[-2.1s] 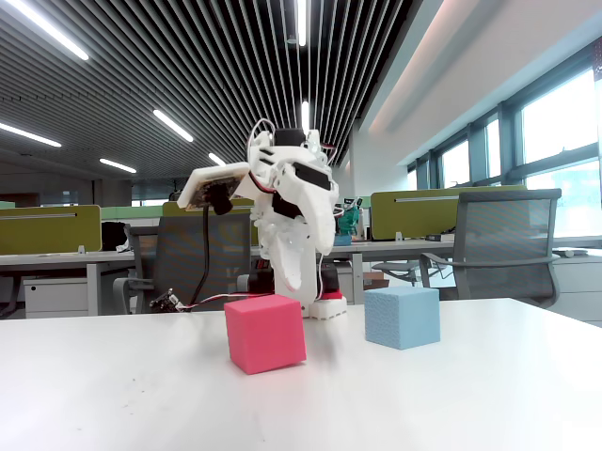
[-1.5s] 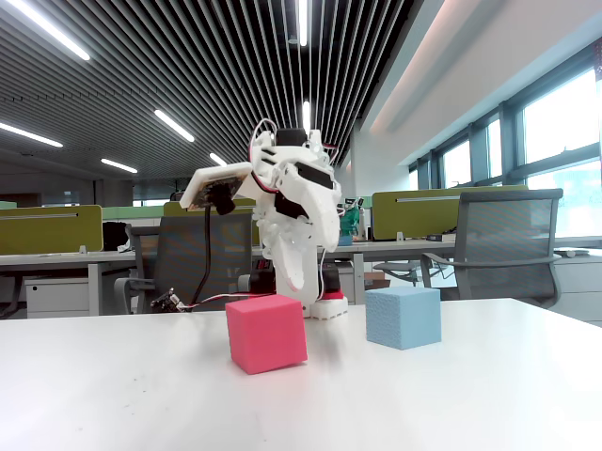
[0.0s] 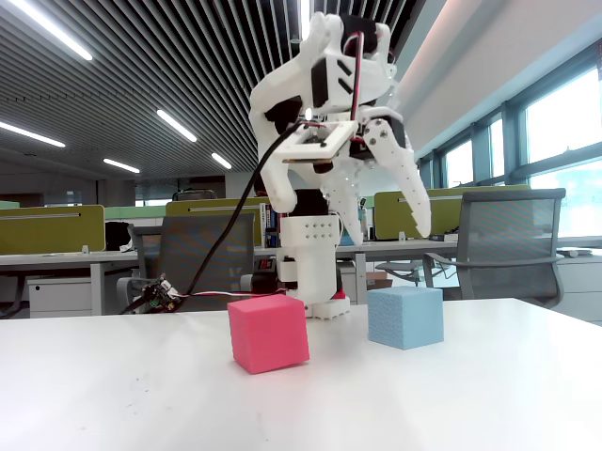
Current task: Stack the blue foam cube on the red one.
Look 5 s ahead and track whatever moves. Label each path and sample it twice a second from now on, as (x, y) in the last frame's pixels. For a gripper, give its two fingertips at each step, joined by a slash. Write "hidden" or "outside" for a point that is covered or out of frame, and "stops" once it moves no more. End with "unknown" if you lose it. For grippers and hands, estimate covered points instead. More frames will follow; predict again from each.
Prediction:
blue foam cube: (404, 317) (404, 317) (404, 317) (408, 317) (413, 295) (401, 233) (349, 200) (287, 222) (274, 249) (271, 257) (268, 265)
white robot gripper: (425, 236)/(359, 244) (431, 266)/(362, 274) (434, 294)/(363, 299) (436, 306)/(370, 309) (435, 287)/(375, 292) (414, 220)/(361, 239) (352, 185)/(324, 212) (281, 213)/(287, 229) (265, 242)/(274, 252) (262, 252)/(271, 260) (258, 262)/(267, 268)

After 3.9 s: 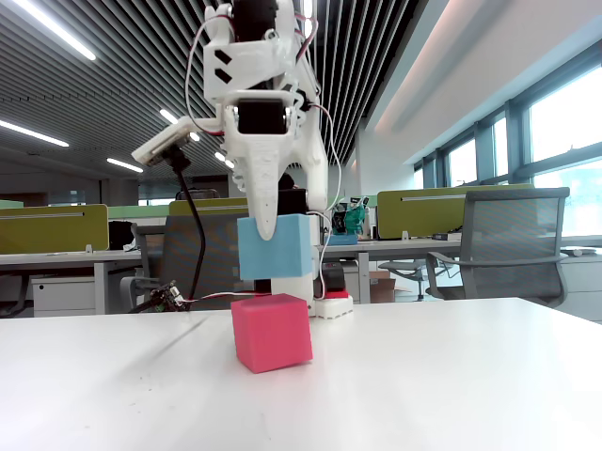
blue foam cube: (275, 247) (272, 255) (269, 263) (266, 270) stops
white robot gripper: (266, 240)/(275, 250) (263, 250)/(271, 258) (259, 260)/(268, 266) (258, 258)/(267, 259) (277, 209)/(278, 204) (325, 177)/(304, 203) (340, 223)/(320, 246) (341, 248)/(322, 272) (331, 255)/(314, 279) (329, 254)/(311, 279) (327, 248)/(310, 276)

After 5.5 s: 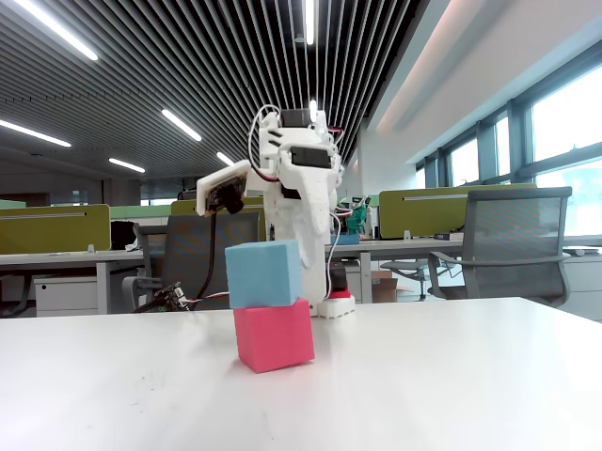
white robot gripper: (322, 237)/(308, 269) (328, 241)/(313, 272) (334, 244)/(319, 274) (314, 240)/(305, 274) (304, 237)/(297, 274) stops

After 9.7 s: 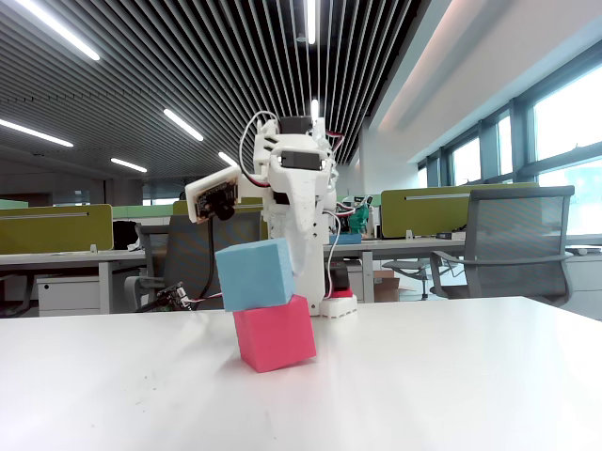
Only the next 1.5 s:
white robot gripper: (305, 233)/(296, 274) (305, 233)/(296, 274) (315, 231)/(305, 274) (322, 229)/(309, 273)

